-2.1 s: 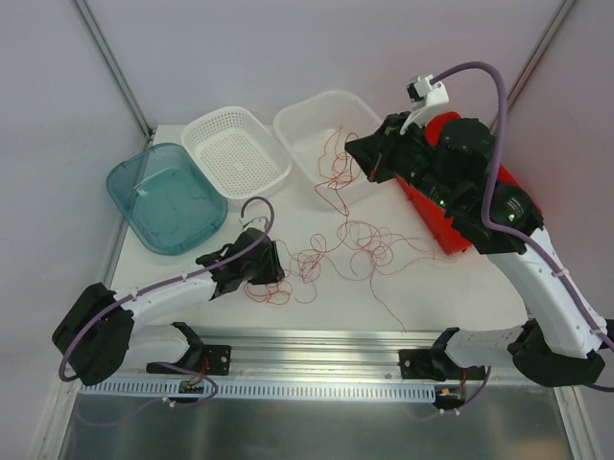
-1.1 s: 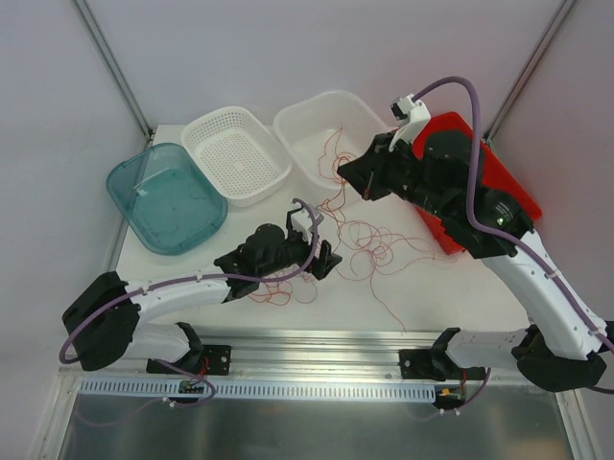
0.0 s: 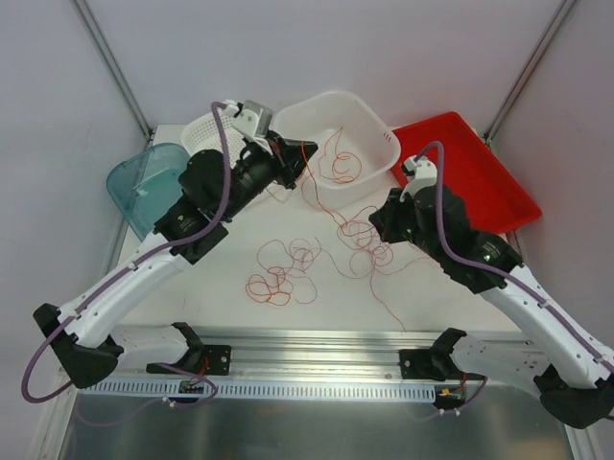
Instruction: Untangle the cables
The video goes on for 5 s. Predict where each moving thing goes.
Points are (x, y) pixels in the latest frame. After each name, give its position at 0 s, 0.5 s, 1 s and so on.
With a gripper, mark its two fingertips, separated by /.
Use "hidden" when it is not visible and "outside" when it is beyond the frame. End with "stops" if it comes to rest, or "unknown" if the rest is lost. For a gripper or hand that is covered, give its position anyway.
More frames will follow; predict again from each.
orange cable: (323, 199) (301, 219) (297, 197) (306, 162) (313, 125) (330, 136) (340, 167) stops
robot's left gripper: (315, 143)/(316, 144) (312, 152)/(313, 152) (307, 144)/(308, 144) (311, 95)/(312, 95) (333, 46)/(334, 46) (333, 78)/(356, 85) (312, 107)/(344, 115) (263, 202)/(294, 202) (230, 284)/(259, 275) (244, 287)/(247, 286) (242, 276)/(243, 276)
robot's right gripper: (372, 215)/(372, 215) (342, 226)/(344, 226) (334, 222)/(355, 218) (369, 227)/(401, 225) (383, 250)/(415, 248) (400, 256)/(435, 255) (395, 260)/(429, 258) (368, 265)/(399, 260) (352, 268)/(380, 262) (340, 271)/(367, 265) (296, 288)/(316, 282)

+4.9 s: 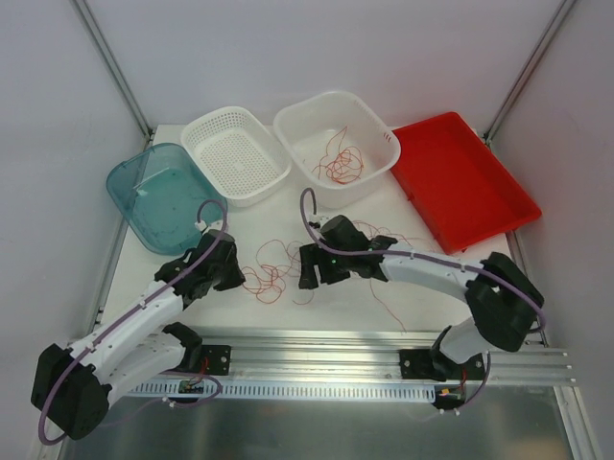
orange cable: (270, 284) (262, 282) (243, 272) (251, 279) (259, 272) (264, 259) (239, 242) (203, 227) (261, 175) (322, 121) (329, 169)
thin pink cable: (357, 263) (357, 263) (357, 263) (357, 263) (360, 264) (367, 264) (360, 260) (356, 265) (349, 272) stops
robot's left gripper: (243, 277)/(244, 277) (236, 275)/(237, 274) (216, 262)/(217, 262) (228, 266)/(229, 266) (228, 266)/(229, 266) (223, 260)/(224, 260) (201, 242)/(202, 242) (181, 225)/(182, 225) (240, 166)/(241, 166) (307, 99)/(313, 100) (300, 116)/(334, 120)
robot's right gripper: (300, 285)/(321, 279) (300, 285)/(300, 285) (349, 254)/(350, 254) (281, 270)/(297, 257) (269, 281)/(270, 280) (338, 241)/(338, 241) (365, 244)/(365, 244) (359, 252)/(376, 248) (366, 252)/(395, 245) (378, 257)/(409, 250) (382, 259)/(414, 254)

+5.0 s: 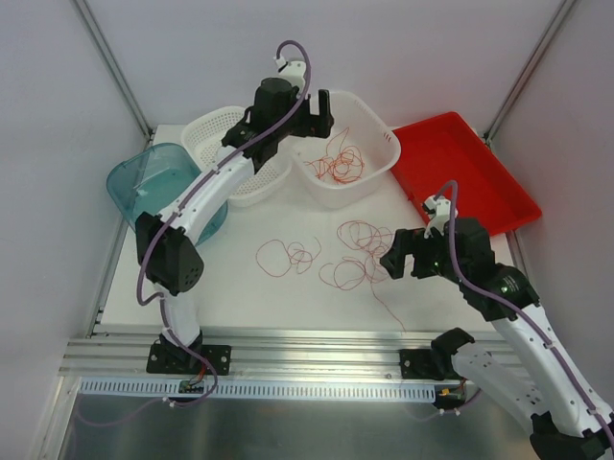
thin pink cable: (290, 257) (290, 257) (290, 257) (290, 257) (286, 255) (296, 236) (278, 174) (239, 124) (239, 131) (245, 161) (247, 165)
robot's left gripper: (300, 116)/(333, 121) (261, 185)/(295, 189) (264, 246)/(297, 252) (279, 247)/(310, 256) (295, 257)/(296, 257) (295, 225)/(295, 225) (266, 136)/(267, 137) (236, 67)/(237, 67) (216, 50)/(217, 50) (219, 132)/(246, 133) (222, 154)/(252, 144)

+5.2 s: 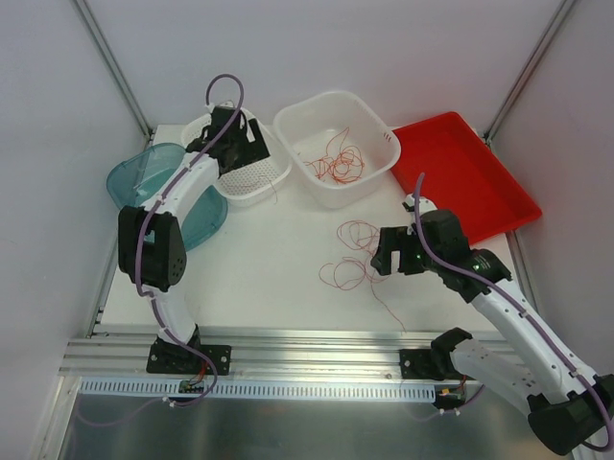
thin pink cable: (248, 167) (248, 167) (248, 163) (243, 152) (244, 158) stops
thin pink cable: (349, 272) (349, 272) (349, 272) (349, 272) (349, 272) (349, 272) (349, 272) (345, 273) (329, 276) (313, 282) (311, 283)
tangle of thin pink cables: (375, 253) (375, 253) (375, 253) (375, 253) (375, 253) (375, 253) (375, 253) (372, 254) (360, 257) (348, 256) (347, 256)
robot's left gripper: (237, 164)/(265, 154) (255, 182)/(272, 175) (260, 176)/(261, 176) (246, 128)/(247, 128) (234, 150)/(257, 146) (237, 165)/(271, 162) (278, 246)/(309, 252) (266, 270)/(297, 271) (264, 269)/(295, 271) (271, 269)/(300, 273) (294, 274)/(304, 277)
robot's right gripper: (373, 262)/(404, 258) (375, 263)/(406, 259) (375, 263)/(407, 259) (375, 263)/(407, 259) (377, 266)/(409, 263) (375, 265)/(407, 262) (371, 277)/(396, 277) (375, 279)/(386, 279) (332, 278)/(333, 278) (337, 277)/(337, 277) (340, 280)/(340, 280)

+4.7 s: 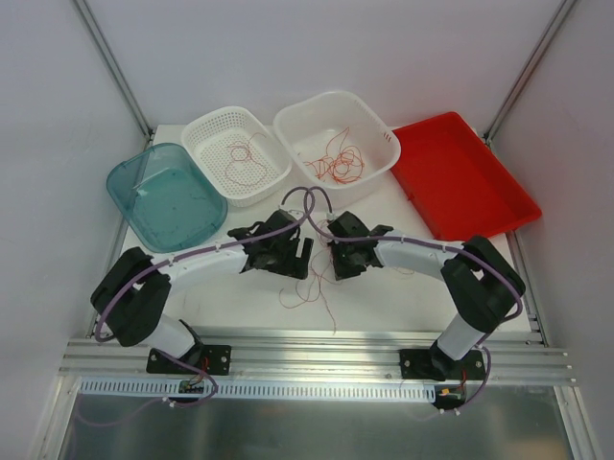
thin pink cable: (311, 283) (312, 283) (296, 238) (276, 200) (266, 189) (230, 142) (193, 92) (196, 101) (214, 133) (229, 160) (227, 157)
robot's left gripper: (281, 268)/(307, 274) (295, 272)/(296, 273) (265, 213)/(266, 213) (227, 152)/(228, 152) (221, 131)/(222, 131) (204, 78)/(206, 78) (158, 47)/(159, 47) (165, 32)/(166, 32) (192, 47)/(193, 47) (227, 141)/(235, 140) (217, 146)/(247, 137)
robot's right gripper: (337, 278)/(337, 278) (343, 280)/(343, 280) (359, 277)/(359, 277) (354, 272)/(356, 272) (352, 264)/(375, 265) (368, 252)/(397, 251) (365, 262)/(393, 261) (365, 263)/(393, 262) stops

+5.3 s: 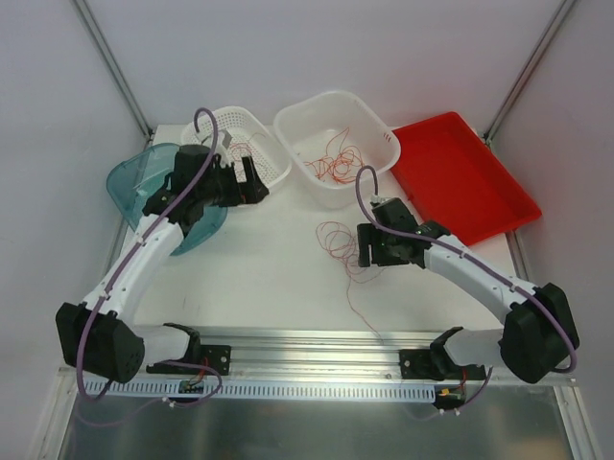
tangle of thin pink cables: (352, 257) (356, 257) (361, 254) (337, 227) (321, 234) (317, 267) (314, 281) (309, 284) (304, 278) (303, 267) (307, 241)
robot's left gripper: (236, 192)/(267, 189) (230, 251)/(260, 252) (227, 248)/(257, 250) (226, 247)/(256, 250) (235, 241)/(263, 249) (274, 235)/(294, 253) (303, 233)/(316, 251) (317, 235)/(317, 236) (301, 228)/(301, 228) (291, 225)/(292, 225) (230, 207)/(231, 207)
robot's right gripper: (361, 262)/(385, 260) (359, 248)/(371, 248) (366, 241)/(366, 241) (358, 163)/(358, 163) (347, 224)/(347, 224) (321, 240)/(321, 240) (316, 249)/(316, 249) (319, 259)/(324, 253) (339, 255)/(356, 243) (332, 266)/(340, 263) (365, 240)/(365, 240)

